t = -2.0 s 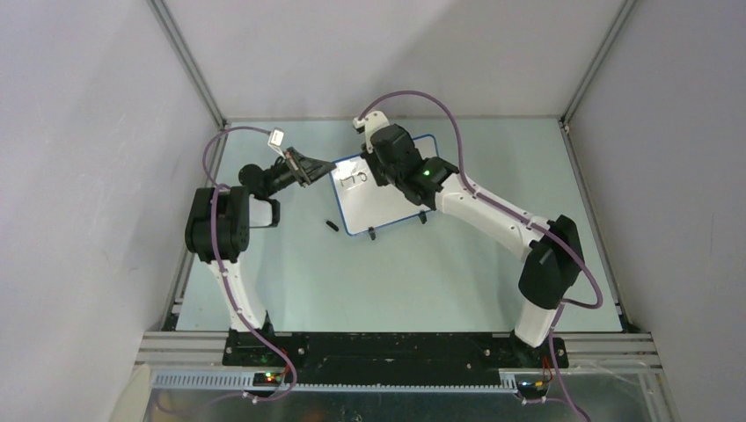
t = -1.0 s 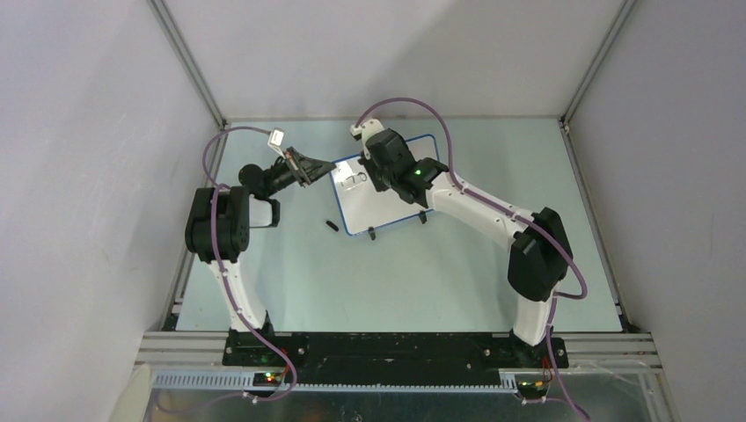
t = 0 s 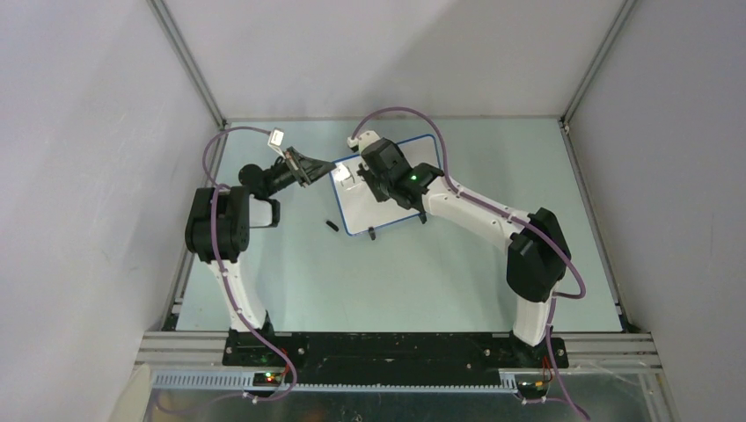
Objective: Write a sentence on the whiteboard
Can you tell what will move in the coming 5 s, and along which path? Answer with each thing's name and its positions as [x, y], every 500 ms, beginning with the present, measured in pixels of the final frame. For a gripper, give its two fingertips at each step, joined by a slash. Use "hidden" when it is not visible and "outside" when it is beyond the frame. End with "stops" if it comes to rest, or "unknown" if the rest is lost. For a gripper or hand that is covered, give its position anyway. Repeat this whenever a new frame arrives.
whiteboard marker: [366, 180] [366, 179] [366, 173] [364, 168] [364, 169] [366, 170] [367, 171] [365, 173] [365, 175] [374, 171] [377, 169]
robot's right gripper: [379, 186]/[381, 185] [380, 187]/[382, 186] [378, 177]/[380, 176] [375, 174]/[377, 173] [375, 174]/[377, 173] [378, 174]/[380, 172] [381, 177]/[383, 176] [378, 178]/[380, 177] [377, 179]/[379, 178] [388, 171]/[390, 170] [386, 175]/[388, 174]

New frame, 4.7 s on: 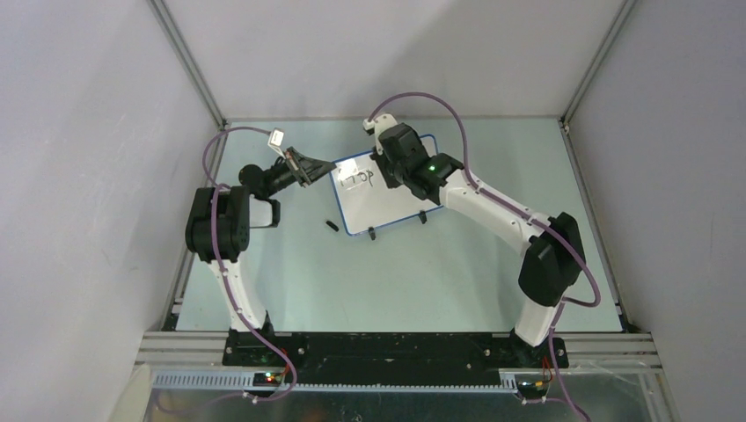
whiteboard marker: [379, 167] [375, 170] [373, 168] [374, 168] [376, 167] [374, 162] [373, 168] [373, 171] [376, 173] [379, 182] [382, 189]
robot's right gripper: [388, 171]/[390, 170] [385, 176]/[387, 174] [384, 174]/[385, 173] [386, 174]/[387, 173] [388, 172]/[390, 171] [385, 167]/[386, 166] [382, 172]/[384, 171] [386, 179]/[387, 178] [389, 178]/[391, 177] [387, 177]/[389, 176] [386, 194]/[388, 193]

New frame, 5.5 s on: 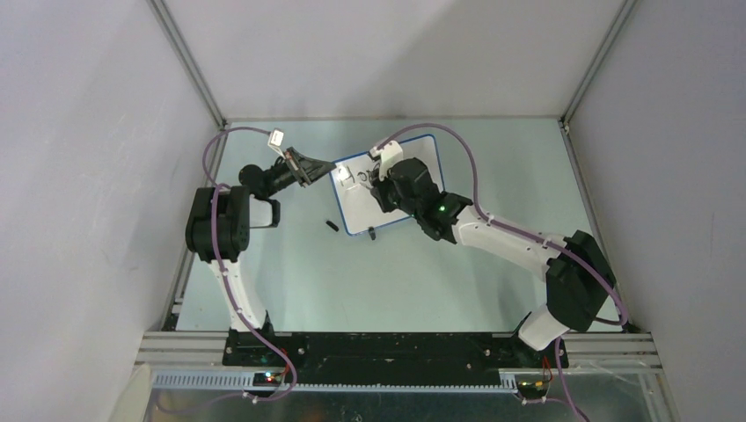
whiteboard marker: [375, 191] [370, 199] [373, 199] [379, 195] [381, 195] [387, 192] [402, 182] [404, 172] [404, 166] [403, 163] [404, 160]
robot's right gripper: [373, 190]/[375, 189] [370, 198]/[372, 197] [374, 199]/[376, 198] [378, 195]/[380, 194] [381, 197]/[383, 195] [383, 197]/[385, 196] [401, 181]/[403, 180] [402, 164]/[404, 164] [406, 168]/[408, 167] [404, 165]/[406, 164] [406, 160]/[408, 159]

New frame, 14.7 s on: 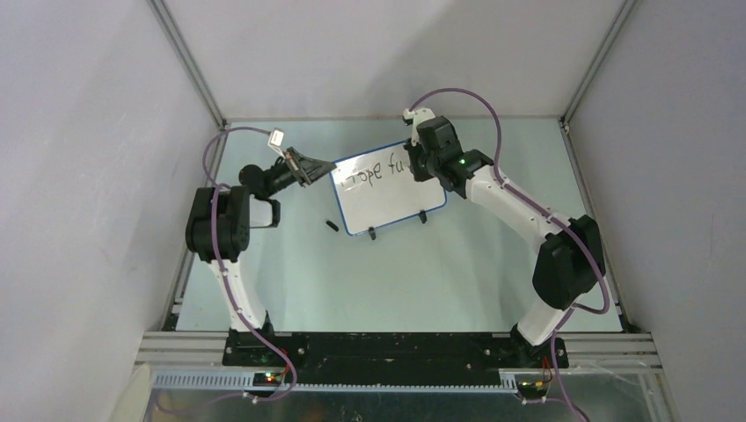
whiteboard marker: [413, 166] [413, 166] [414, 164] [417, 160] [413, 160] [412, 161] [413, 163] [417, 162] [421, 157] stops
robot's right gripper: [414, 168]/[416, 167] [414, 167]/[416, 166] [416, 168]/[417, 167] [420, 164]/[422, 163] [415, 161]/[416, 161] [414, 167]/[416, 167] [417, 170]/[419, 169] [419, 169]/[422, 168] [423, 158]/[425, 157] [422, 154]/[424, 154] [421, 151]/[422, 151]

